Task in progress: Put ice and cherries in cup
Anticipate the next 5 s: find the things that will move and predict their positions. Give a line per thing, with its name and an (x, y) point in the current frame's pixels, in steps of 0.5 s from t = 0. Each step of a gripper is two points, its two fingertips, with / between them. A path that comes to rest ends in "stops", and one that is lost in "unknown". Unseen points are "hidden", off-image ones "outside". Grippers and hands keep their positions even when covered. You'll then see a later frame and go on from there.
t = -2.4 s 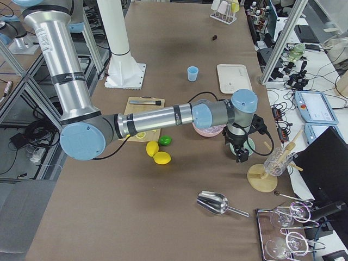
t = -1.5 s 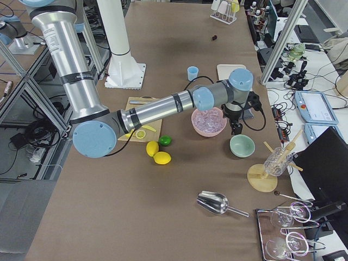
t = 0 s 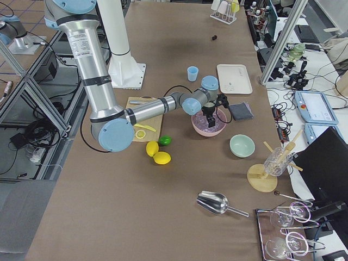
clear ice cube: (212, 126) (212, 126) (212, 124) (214, 119) (213, 99) (209, 76) (205, 73) (201, 69) (198, 67) (196, 68) hidden
robot's left gripper: outside outside/(219, 0) outside/(219, 0) outside/(219, 0) outside/(219, 0) outside/(220, 1) (222, 1)/(218, 7) stops
robot's right gripper: (205, 115)/(210, 126) (206, 117)/(211, 127) (207, 120)/(209, 125) (209, 118)/(211, 122) (214, 100)/(215, 104) (204, 69)/(205, 72) (194, 60)/(194, 63) (197, 63)/(198, 66) (197, 65)/(198, 67) (195, 64)/(195, 67) (196, 62)/(197, 69)

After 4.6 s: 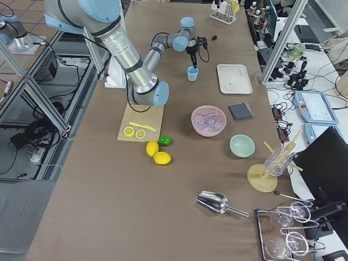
clear ice cube: (204, 127) (204, 127) (204, 127) (204, 127) (204, 127) (204, 127) (204, 127) (206, 119) (208, 111) (210, 102) (206, 92)
robot's right gripper: (194, 64)/(195, 68) (198, 62)/(200, 69) (204, 81)/(209, 90) (208, 103)/(214, 112) (205, 113)/(210, 123) (200, 114)/(206, 124) (197, 118)/(203, 127) (198, 119)/(202, 125) (200, 116)/(203, 122) (205, 95)/(208, 100) (198, 68)/(200, 73)

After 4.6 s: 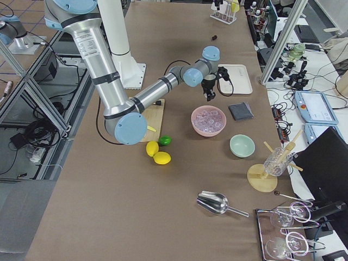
clear ice cube: (210, 99) (205, 89) (199, 79) (193, 69) (192, 69) hidden hidden hidden hidden hidden hidden
robot's left gripper: (221, 5)/(218, 11) (222, 7)/(218, 13) (222, 11)/(218, 16) (221, 11)/(218, 17) (221, 11)/(218, 17) (222, 12)/(218, 17) (221, 20)/(217, 26) (217, 29)/(213, 34) (215, 33)/(211, 38) (215, 35)/(211, 40) (214, 37)/(213, 39)
robot's right gripper: (205, 87)/(208, 93) (195, 64)/(197, 69) (190, 62)/(191, 66) (191, 65)/(192, 69) (191, 66)/(192, 70) (191, 63)/(193, 71) (204, 64)/(207, 74) (214, 88)/(220, 100) (207, 115)/(215, 129) (201, 121)/(210, 136) (199, 124)/(208, 138)

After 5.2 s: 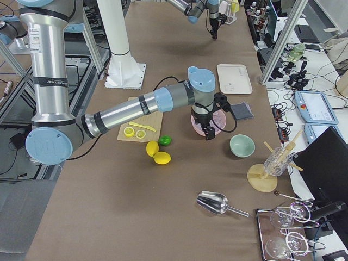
dark cherries: (215, 38) (212, 41) (210, 45) (207, 50) (201, 59) (196, 68) hidden hidden hidden hidden hidden
robot's left gripper: (215, 37)/(213, 39) (218, 32)/(217, 33) (214, 36)/(213, 38) (201, 56)/(201, 58) (196, 66)/(196, 68) (194, 68)/(193, 70) (195, 64)/(193, 69) (208, 45)/(208, 50) (220, 14)/(218, 19) outside outside
robot's right gripper: (198, 124)/(208, 139) (198, 124)/(208, 138) (199, 125)/(209, 140) (199, 128)/(208, 143) (199, 129)/(209, 144) stops

